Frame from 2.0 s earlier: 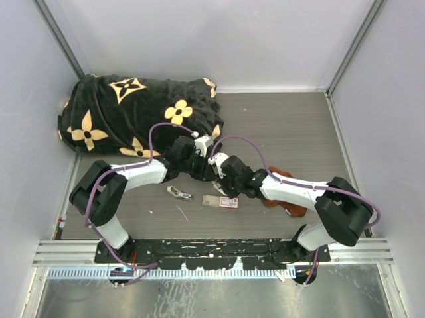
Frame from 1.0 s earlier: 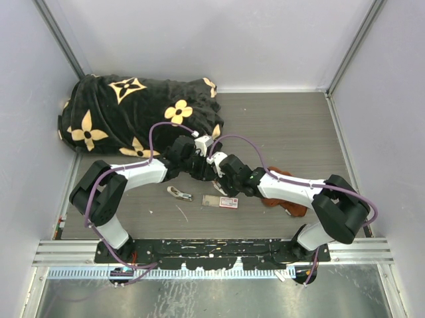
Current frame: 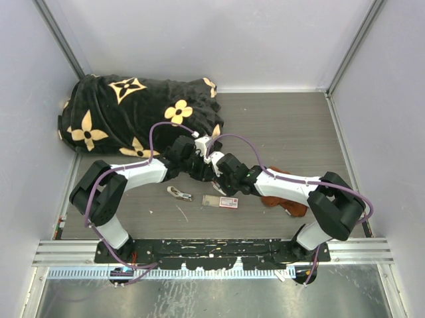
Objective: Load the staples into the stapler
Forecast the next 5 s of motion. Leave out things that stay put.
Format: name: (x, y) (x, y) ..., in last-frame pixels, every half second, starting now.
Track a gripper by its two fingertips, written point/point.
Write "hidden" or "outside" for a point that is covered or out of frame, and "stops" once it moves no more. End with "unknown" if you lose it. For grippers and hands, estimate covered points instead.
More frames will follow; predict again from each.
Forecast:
robot's left gripper: (213, 177)/(216, 179) (212, 177)/(216, 179) (212, 177)/(215, 179) (212, 177)/(215, 178) (212, 177)/(215, 178) (212, 177)/(215, 178) (210, 177)/(220, 181) (211, 176)/(222, 180) (212, 174)/(223, 178) (213, 176)/(224, 180) (215, 178)/(226, 183)
robot's right gripper: (224, 190)/(226, 188) (224, 189)/(226, 187) (223, 189)/(225, 187) (223, 189)/(225, 187) (223, 189)/(226, 186) (222, 190)/(228, 184) (226, 180)/(235, 174) (229, 194)/(239, 193) (223, 191)/(232, 191) stops

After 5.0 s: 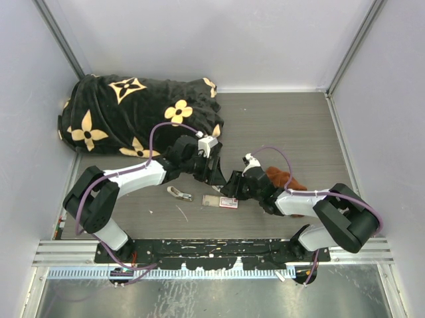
robot's left gripper: (215, 178)/(226, 183) (217, 180)/(228, 185) (212, 174)/(225, 179) (193, 169)/(207, 169) (188, 171)/(202, 170) (192, 174)/(205, 173) (200, 176)/(213, 174) (206, 176)/(216, 173) (212, 179)/(218, 176) (216, 178)/(221, 175) (219, 179)/(224, 175)
robot's right gripper: (221, 190)/(230, 191) (224, 191)/(231, 192) (230, 191)/(240, 189) (221, 186)/(233, 178) (214, 189)/(224, 179) (220, 189)/(226, 183) (222, 188)/(226, 184) (219, 186)/(223, 182) (218, 185)/(222, 180) (219, 183)/(224, 179) (219, 180)/(223, 176)

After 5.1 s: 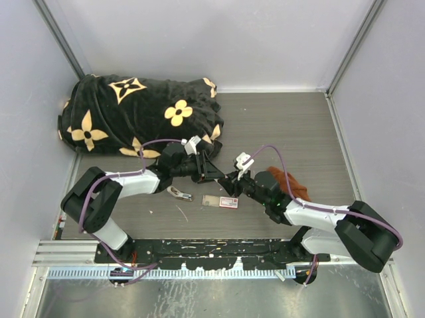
pink mini stapler: (220, 180) (220, 176) (217, 176) (214, 180) (207, 177) (178, 162) (153, 178) (153, 179) (153, 179) (153, 179) hidden
robot's left gripper: (220, 179)/(225, 176) (219, 175)/(223, 173) (217, 179)/(220, 178) (217, 186)/(219, 187) (216, 186)/(218, 187) (170, 159)/(174, 156) (151, 180)/(156, 174) (139, 184)/(152, 172) (161, 187)/(176, 183) (168, 189)/(179, 189) (169, 190)/(176, 191)
robot's right gripper: (218, 180)/(223, 176) (215, 188)/(227, 176) (219, 188)/(225, 178) (216, 192)/(216, 188) (215, 193)/(215, 189) (216, 187)/(224, 176) (220, 186)/(232, 177) (222, 184)/(235, 176) (223, 181)/(238, 174) (222, 185)/(235, 179) (199, 200)/(205, 192)

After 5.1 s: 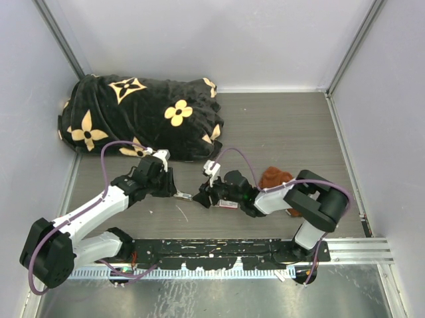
robot's left gripper: (169, 190)/(176, 191) (170, 190)/(175, 191) (173, 190)/(178, 191) (177, 192)/(184, 193) (175, 192)/(191, 196) (179, 192)/(196, 196) (179, 193)/(195, 197) (181, 192)/(197, 195) (167, 180)/(186, 178) (162, 187)/(179, 182) (163, 190)/(179, 184)
robot's right gripper: (193, 198)/(199, 189) (182, 199)/(186, 191) (182, 199)/(184, 193) (182, 199)/(184, 193) (185, 205)/(191, 189) (188, 204)/(193, 191) (190, 204)/(194, 194) (189, 201)/(193, 193) (186, 200)/(193, 183) (182, 200)/(186, 184) (185, 195)/(186, 190)

